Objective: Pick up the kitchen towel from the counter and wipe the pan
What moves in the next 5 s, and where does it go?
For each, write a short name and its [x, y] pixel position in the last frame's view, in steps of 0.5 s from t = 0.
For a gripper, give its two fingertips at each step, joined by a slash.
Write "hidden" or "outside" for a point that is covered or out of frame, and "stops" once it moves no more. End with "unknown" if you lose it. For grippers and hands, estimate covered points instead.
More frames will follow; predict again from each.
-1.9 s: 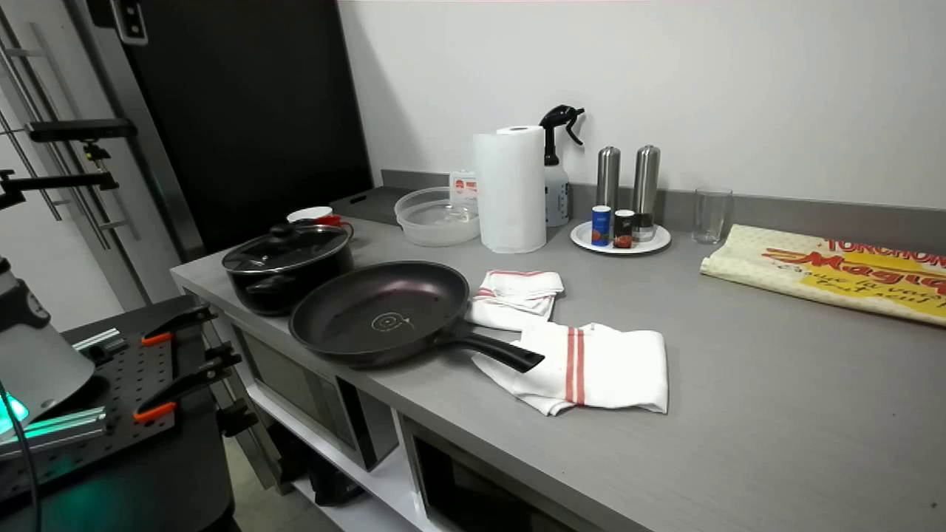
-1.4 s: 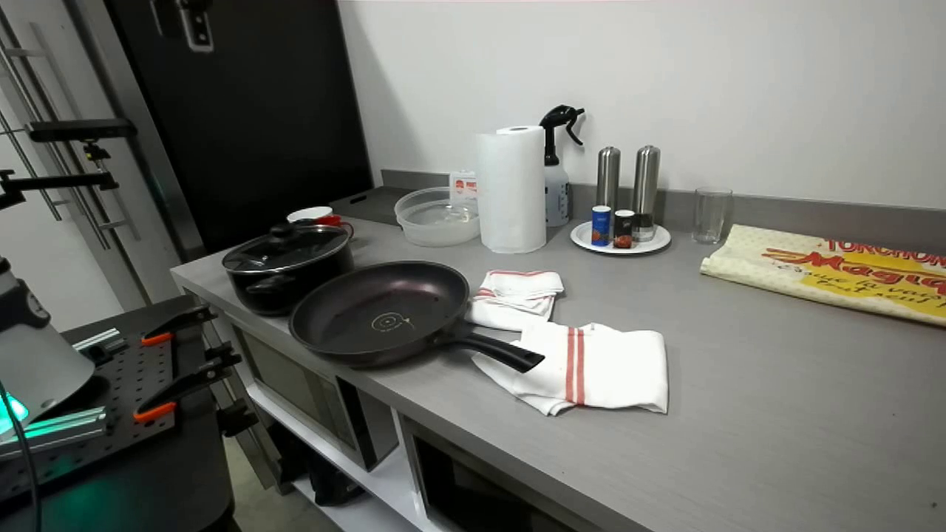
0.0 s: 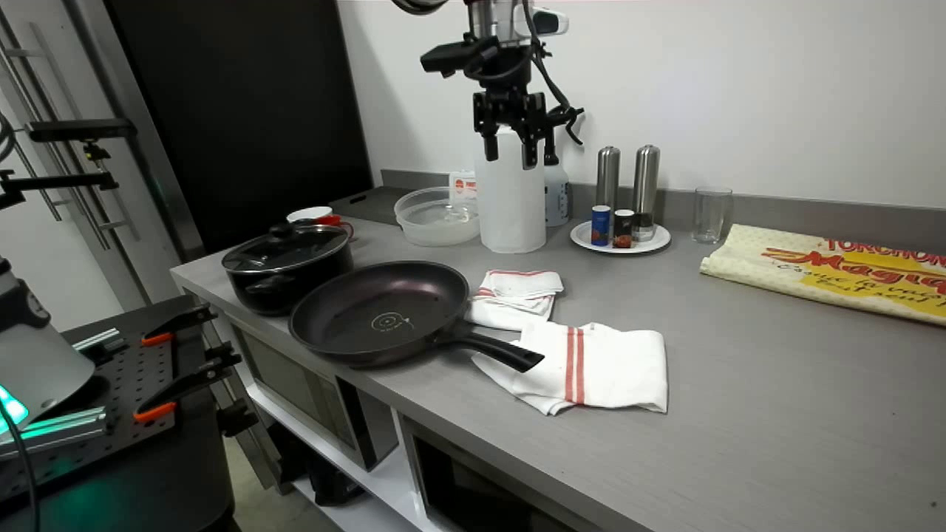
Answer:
gripper: [530, 170]/[495, 163] [555, 206]/[520, 197] [545, 241]/[512, 229] [566, 263]/[533, 253] [558, 272]/[527, 260] [550, 277]/[520, 264] [548, 291]/[519, 278] [545, 297]/[522, 287] [537, 294]/[531, 292] [539, 267]/[539, 267] [543, 243]/[539, 242]

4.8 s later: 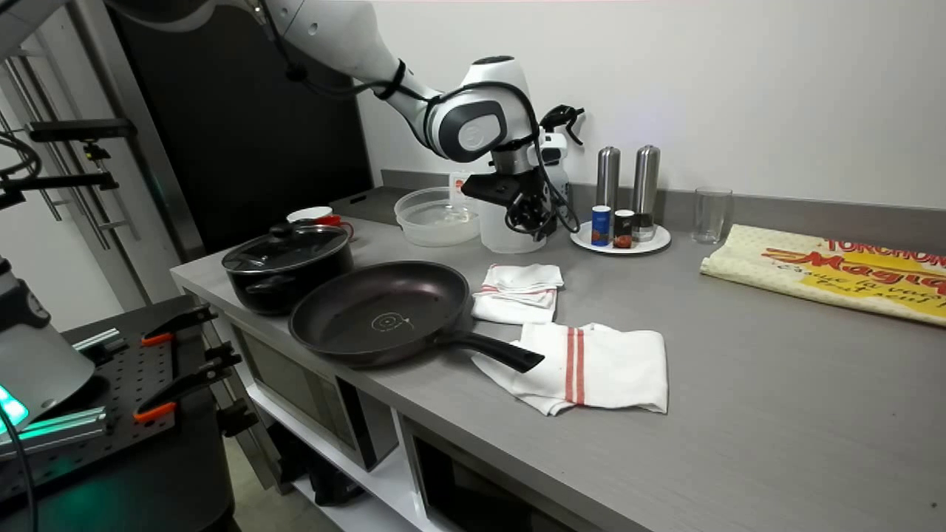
small white towel with red stripes: [517, 294] [517, 294] [516, 295] [515, 295] [515, 294] [518, 292] [519, 274] [513, 229] [457, 213] [375, 249] [348, 287]
gripper: [540, 244]/[540, 244] [546, 253]/[532, 248] [546, 266]/[519, 254] [538, 288]/[510, 275] [534, 290]/[510, 280] [529, 287]/[520, 283] [531, 274]/[526, 272] [530, 202]/[525, 201] [478, 182]/[472, 181] [394, 224]/[389, 222] [370, 262]/[364, 260]

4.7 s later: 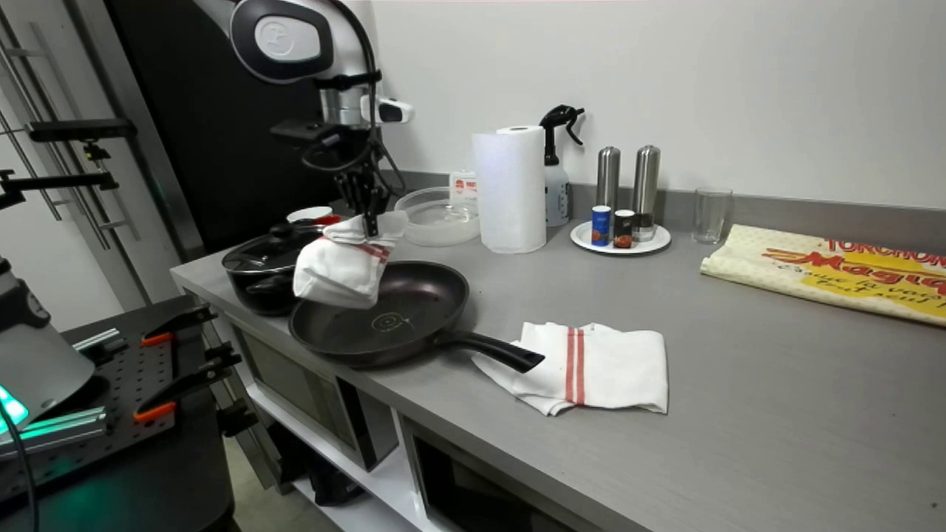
small white towel with red stripes: [346, 265] [354, 295] [381, 312] [399, 318] [411, 320] [406, 313] [376, 308] [359, 312] [379, 318] [405, 321] [409, 322]
gripper: [374, 239]/[369, 237] [377, 268]/[371, 267] [398, 287]/[392, 286] [422, 306]/[416, 305] [440, 312]/[434, 311] [423, 301]/[417, 300] [383, 294]/[377, 293] [368, 298]/[362, 297] [395, 299]/[389, 298] [429, 303]/[422, 301] [439, 307]/[432, 306]

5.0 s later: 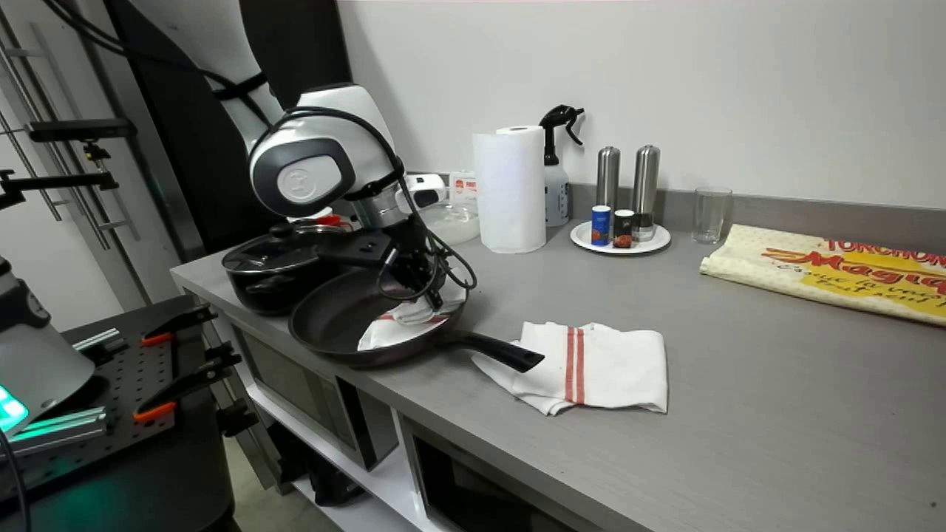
small white towel with red stripes: [409, 322] [405, 322] [396, 320] [372, 317] [352, 317] [359, 323] [371, 325] [383, 325] [383, 324] [372, 321] [370, 318]
gripper: [439, 307]/[432, 306] [428, 308]/[422, 307] [411, 308]/[404, 307] [387, 305]/[381, 304] [358, 305]/[351, 304] [369, 314]/[362, 313] [393, 318]/[387, 317] [409, 318]/[403, 317] [402, 317]/[395, 316] [382, 311]/[375, 310] [379, 306]/[372, 305]

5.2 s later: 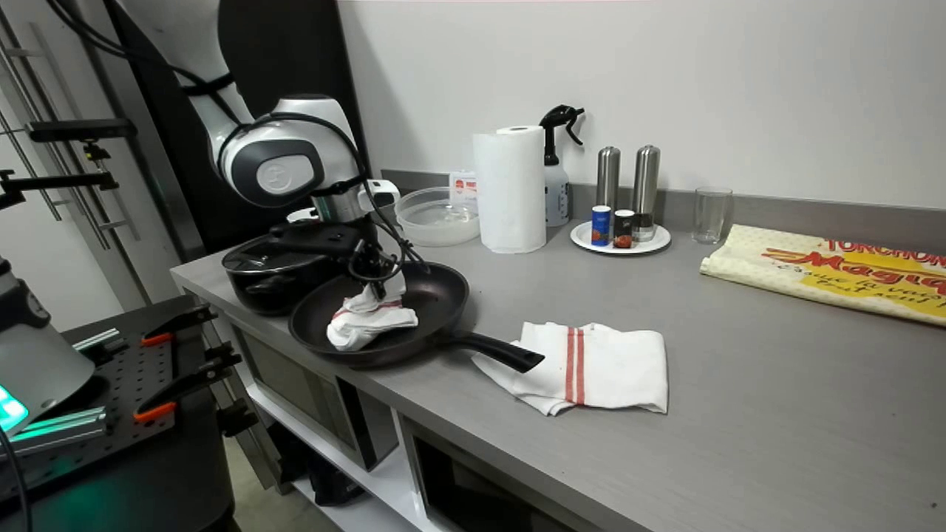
small white towel with red stripes: [371, 316] [403, 273] [454, 221] [491, 206] [519, 214] [537, 239] [537, 266] [537, 278] [533, 288] [532, 295] [532, 299]
gripper: [382, 299]/[375, 298] [416, 245]/[409, 245] [470, 187]/[464, 188] [514, 166]/[507, 167] [543, 189]/[537, 189] [559, 222]/[553, 220] [560, 247]/[554, 245] [558, 262]/[553, 260] [553, 274]/[547, 271] [550, 290]/[545, 287] [556, 295]/[541, 288]

